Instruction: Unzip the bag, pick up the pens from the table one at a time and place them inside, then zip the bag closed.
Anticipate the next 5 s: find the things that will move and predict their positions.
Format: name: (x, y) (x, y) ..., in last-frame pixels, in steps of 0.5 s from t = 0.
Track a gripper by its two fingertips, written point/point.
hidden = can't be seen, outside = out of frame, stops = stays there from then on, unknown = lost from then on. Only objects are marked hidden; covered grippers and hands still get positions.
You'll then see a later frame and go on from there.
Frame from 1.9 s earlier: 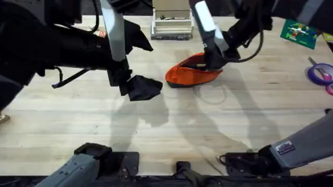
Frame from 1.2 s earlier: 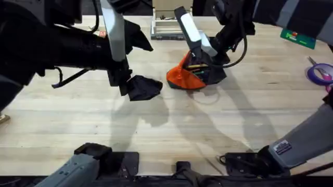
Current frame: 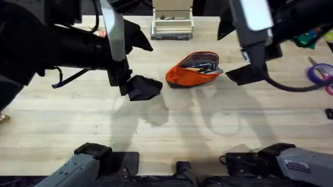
left gripper: (153, 50)/(163, 85) (153, 50)/(163, 85) (153, 50)/(163, 85) (153, 51)/(162, 85) (152, 54)/(158, 84) (151, 56)/(155, 84) (152, 60)/(154, 85) stops
right gripper: (217, 40)/(225, 73) (234, 29)/(231, 70) (233, 50)/(221, 84) (228, 59)/(211, 86) (224, 63)/(208, 88) (221, 66)/(206, 89) (219, 72)/(203, 87) (201, 83)/(197, 87) (172, 87)/(170, 90) (164, 85)/(162, 87) (155, 82)/(153, 84)

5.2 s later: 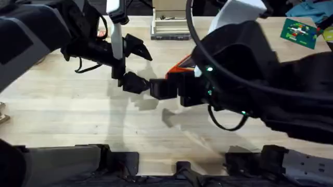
left gripper: (152, 60)/(155, 85) (152, 60)/(155, 85) (152, 60)/(155, 85) (152, 60)/(155, 85) (152, 60)/(155, 85) (152, 60)/(155, 85) (152, 60)/(155, 85) (152, 60)/(155, 85) (152, 60)/(155, 85) (157, 61)/(159, 84) (162, 61)/(164, 83)
right gripper: (152, 81)/(150, 83) (156, 77)/(154, 79) (161, 73)/(158, 76) (159, 71)/(156, 75) (164, 70)/(162, 74) (170, 72)/(167, 76) (173, 74)/(171, 76) (175, 72)/(173, 74) (175, 65)/(174, 67) stops

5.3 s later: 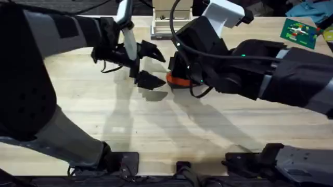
left gripper: (165, 62)/(166, 83) (169, 65)/(169, 79) (173, 69)/(172, 75) (174, 70)/(173, 74) (175, 70)/(173, 74) (175, 70)/(173, 74) (178, 70)/(176, 74) (178, 71)/(177, 74) (177, 71)/(175, 74) (176, 71)/(175, 74) (177, 64)/(174, 83)
right gripper: (175, 64)/(174, 66) (175, 64)/(174, 66) (175, 64)/(174, 66) (183, 62)/(182, 65) (195, 60)/(195, 63) (213, 55)/(213, 58) (225, 58)/(226, 61) (225, 62)/(226, 65) (229, 48)/(231, 53) (242, 50)/(244, 55) (248, 52)/(251, 57)

